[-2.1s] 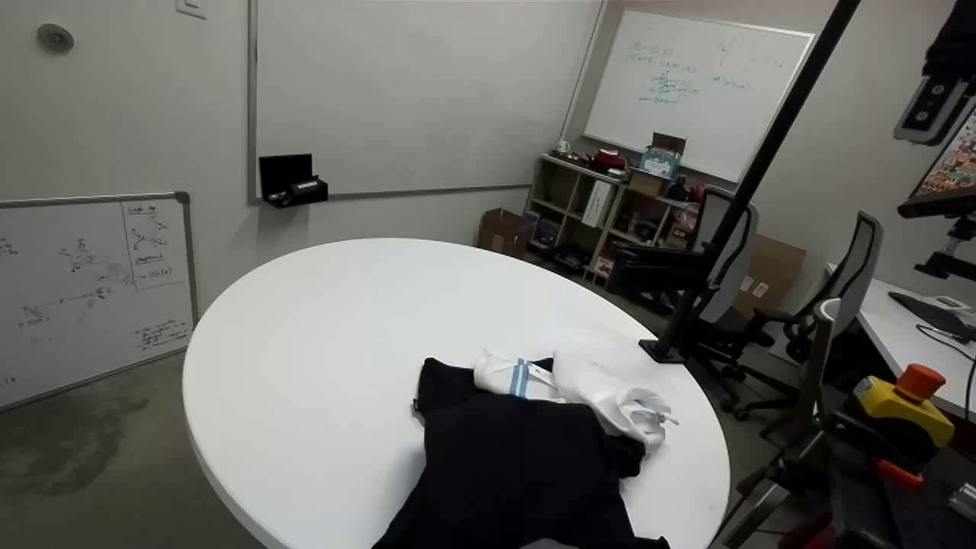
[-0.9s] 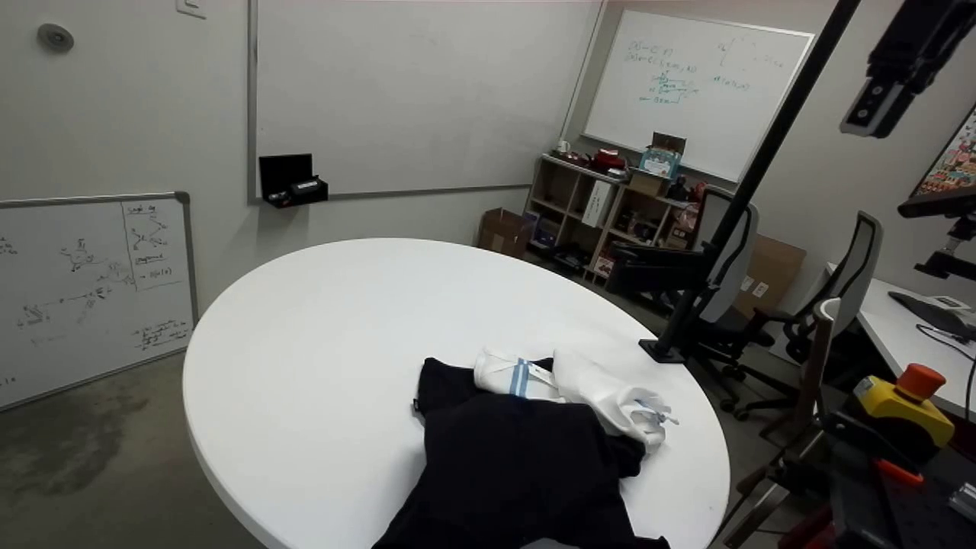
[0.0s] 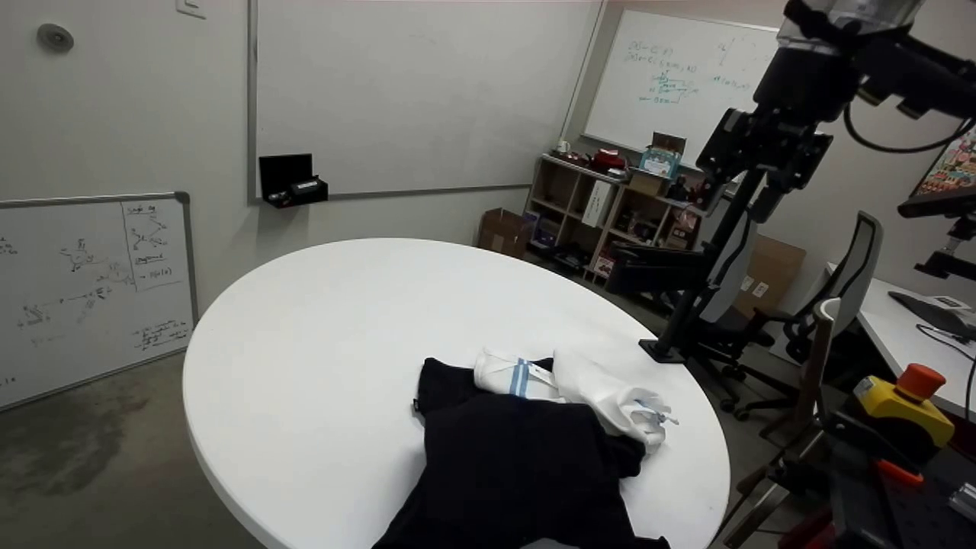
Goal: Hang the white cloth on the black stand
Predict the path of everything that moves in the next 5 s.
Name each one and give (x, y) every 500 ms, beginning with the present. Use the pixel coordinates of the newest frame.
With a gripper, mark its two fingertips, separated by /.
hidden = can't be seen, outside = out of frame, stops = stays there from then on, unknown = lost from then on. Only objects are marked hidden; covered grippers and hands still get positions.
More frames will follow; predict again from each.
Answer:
white cloth with blue stripes: (581, 392) (581, 392) (581, 392) (581, 392) (581, 392) (581, 393) (581, 393) (581, 393) (589, 387) (607, 367) (621, 333)
gripper: (752, 219)/(702, 214) (702, 262)/(646, 250) (690, 295)/(631, 280) (676, 342)/(615, 327) (650, 383)/(590, 370) (635, 412)/(576, 403) (604, 421)/(574, 417) (587, 415)/(584, 414) (598, 367)/(596, 366) (638, 323)/(635, 322) (650, 278)/(647, 277)

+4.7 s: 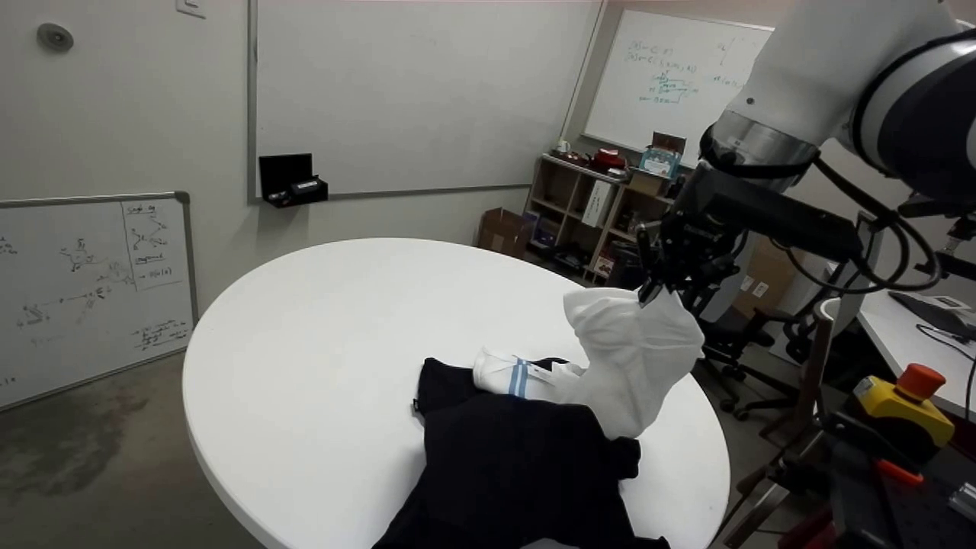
white cloth with blue stripes: (613, 360) (630, 317) (721, 250) (779, 200) (778, 202) (759, 217) (731, 227) (716, 237) (691, 242) (678, 230) (662, 275)
gripper: (644, 307)/(641, 306) (664, 249)/(661, 248) (762, 116)/(759, 115) (846, 37)/(843, 35) (854, 63)/(851, 61) (811, 89)/(808, 88) (781, 118)/(778, 118) (754, 131)/(751, 131) (719, 139)/(717, 139) (697, 122)/(692, 121) (705, 129)/(671, 130)

